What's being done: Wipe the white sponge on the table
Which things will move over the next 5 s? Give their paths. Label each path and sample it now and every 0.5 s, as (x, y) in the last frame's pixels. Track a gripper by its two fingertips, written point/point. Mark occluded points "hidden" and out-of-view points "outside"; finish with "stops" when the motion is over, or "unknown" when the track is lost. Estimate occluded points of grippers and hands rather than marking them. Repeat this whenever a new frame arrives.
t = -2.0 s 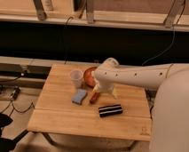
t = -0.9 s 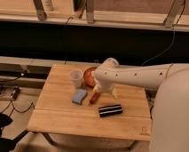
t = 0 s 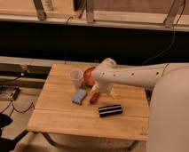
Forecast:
blue-grey sponge: (79, 97) (79, 97) (79, 97) (79, 97) (79, 97) (79, 97) (79, 97) (79, 97) (82, 97) (90, 96) (91, 95)
robot's right gripper: (93, 94)/(112, 98) (86, 92)/(104, 96) (71, 97)/(90, 98) (73, 97)/(92, 98) (73, 99)/(92, 100) (64, 100)/(82, 98) (65, 98)/(82, 97) (75, 97)/(84, 97) (80, 98)/(83, 98) (92, 96)/(95, 96) (91, 95)/(94, 95)

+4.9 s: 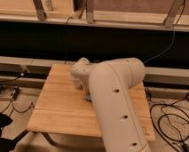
blue-grey sponge: (91, 94) (91, 99) (92, 103) (91, 101) (85, 99) (83, 101) (88, 104) (88, 102) (84, 104) (80, 105) (82, 102)
robot's right gripper: (92, 95)/(95, 95) (82, 97)/(85, 97) (84, 104)/(88, 103) (90, 100)/(93, 100) (83, 97)/(86, 97) (73, 105)/(77, 104) (82, 105)/(86, 105) (85, 99)/(89, 100) (75, 98)/(79, 98) (75, 105)/(79, 105) (86, 104)/(89, 104)

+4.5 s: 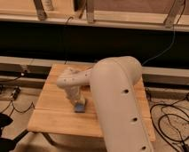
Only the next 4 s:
blue-grey sponge: (80, 105) (82, 102) (83, 99) (82, 99) (85, 106) (88, 101) (83, 97) (84, 94) (85, 96)
robot's right gripper: (75, 105)/(79, 105) (86, 104)/(89, 104) (84, 98)/(88, 98) (74, 100)/(78, 99) (78, 106)/(82, 106) (86, 100)/(89, 100) (78, 96)/(82, 96) (74, 95)/(86, 94) (73, 90)/(92, 90)

